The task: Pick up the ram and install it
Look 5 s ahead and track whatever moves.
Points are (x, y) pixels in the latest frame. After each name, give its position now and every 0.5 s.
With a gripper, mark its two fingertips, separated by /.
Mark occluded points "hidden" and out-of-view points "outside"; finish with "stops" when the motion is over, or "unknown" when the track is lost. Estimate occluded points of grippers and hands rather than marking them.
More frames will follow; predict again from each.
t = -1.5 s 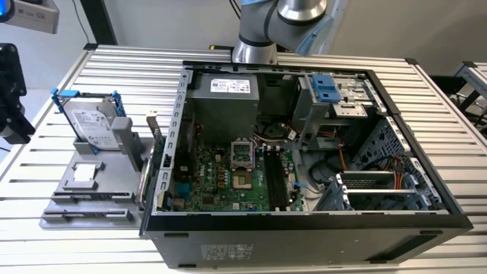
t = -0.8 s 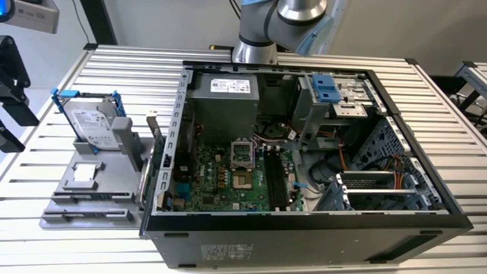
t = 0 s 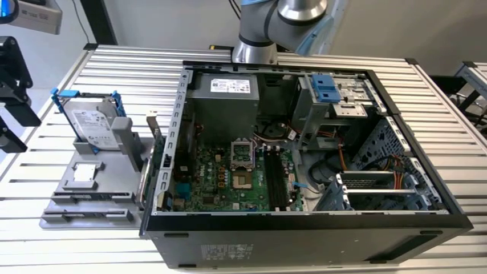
gripper: (34, 106)/(4, 160) (41, 108)/(13, 162) (42, 109)/(14, 163) (46, 113)/(19, 166) (50, 118)/(24, 171) (55, 122)/(27, 175) (60, 127)/(31, 179) (64, 131)/(36, 183) (67, 135)/(40, 186) (69, 139)/(44, 190) (72, 143)/(47, 193)

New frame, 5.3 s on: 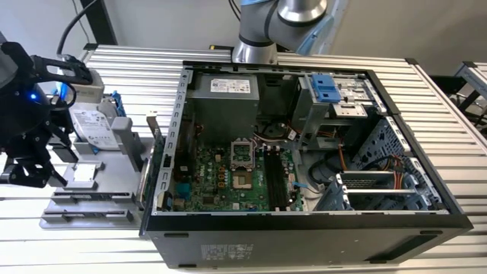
gripper: (73, 145)/(49, 195) (75, 148)/(52, 198) (77, 153)/(55, 202) (79, 157)/(57, 207) (81, 162)/(60, 211) (83, 165)/(62, 215) (84, 170)/(64, 219) (86, 174)/(66, 223) (87, 178)/(68, 226) (89, 182)/(70, 230) (91, 185)/(73, 233)

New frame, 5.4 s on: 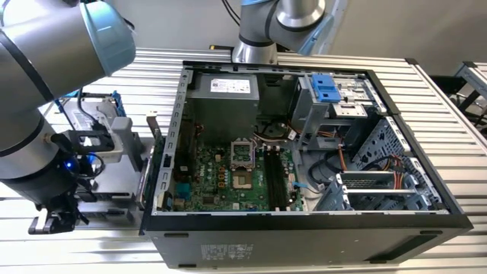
RAM stick: (88, 215) (88, 215) (88, 215) (88, 215) (88, 215) (88, 215) (88, 215) (82, 211) (75, 205) (69, 200) (64, 194)
gripper: (92, 187)/(74, 235) (94, 190)/(77, 237) (94, 190)/(78, 238) (89, 216)/(89, 216) (89, 215)/(89, 215) (89, 215)/(89, 215) (89, 215)/(89, 215) (86, 212)/(86, 212) (81, 207)/(81, 207) (76, 201)/(76, 201) (70, 194)/(70, 194)

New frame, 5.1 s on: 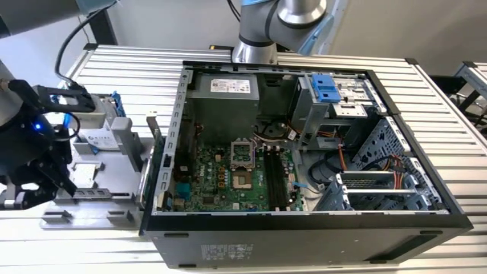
RAM stick: (62, 193) (56, 186) (50, 178) (44, 170) (38, 162) (30, 152) (21, 144) (23, 143) (27, 143) (37, 143) (47, 144)
gripper: (68, 193)/(68, 193) (62, 186)/(62, 186) (54, 177)/(54, 177) (46, 169)/(46, 169) (39, 161)/(39, 161) (31, 152)/(31, 152) (22, 142)/(22, 142) (22, 142)/(22, 142) (28, 142)/(28, 142) (47, 142)/(47, 142) (63, 142)/(63, 142)

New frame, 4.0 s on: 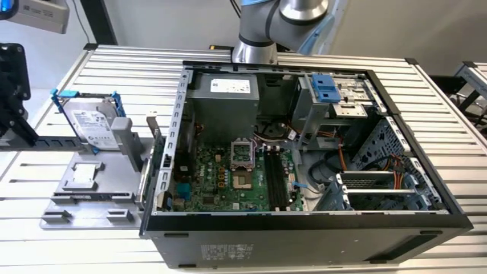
RAM stick: (27, 143) (37, 143) (47, 144) (57, 144) (68, 144) (83, 144) (102, 144) (119, 144) (137, 145) (154, 145) (171, 145)
gripper: (28, 142)/(28, 142) (47, 142)/(47, 142) (63, 142)/(63, 142) (64, 142)/(64, 142) (74, 142)/(74, 142) (89, 142)/(89, 142) (108, 143)/(108, 143) (127, 143)/(127, 143) (147, 143)/(147, 143) (166, 143)/(166, 143) (184, 143)/(184, 143)

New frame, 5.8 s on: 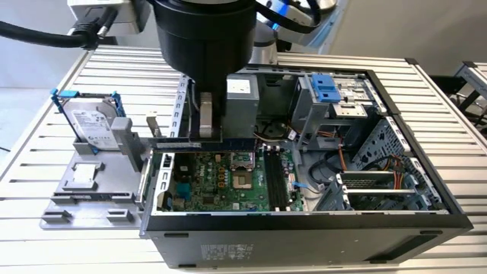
RAM stick: (199, 145) (218, 145) (237, 145) (255, 145) (274, 145) (294, 145) (311, 145) (325, 145) (336, 143) (336, 138) (336, 132)
gripper: (212, 143)/(212, 143) (228, 143)/(228, 143) (245, 144)/(245, 144) (262, 144)/(262, 144) (278, 144)/(278, 144) (295, 144)/(295, 144) (311, 144)/(311, 144) (324, 144)/(324, 144) (333, 143)/(333, 143) (333, 138)/(333, 138) (332, 132)/(332, 132)

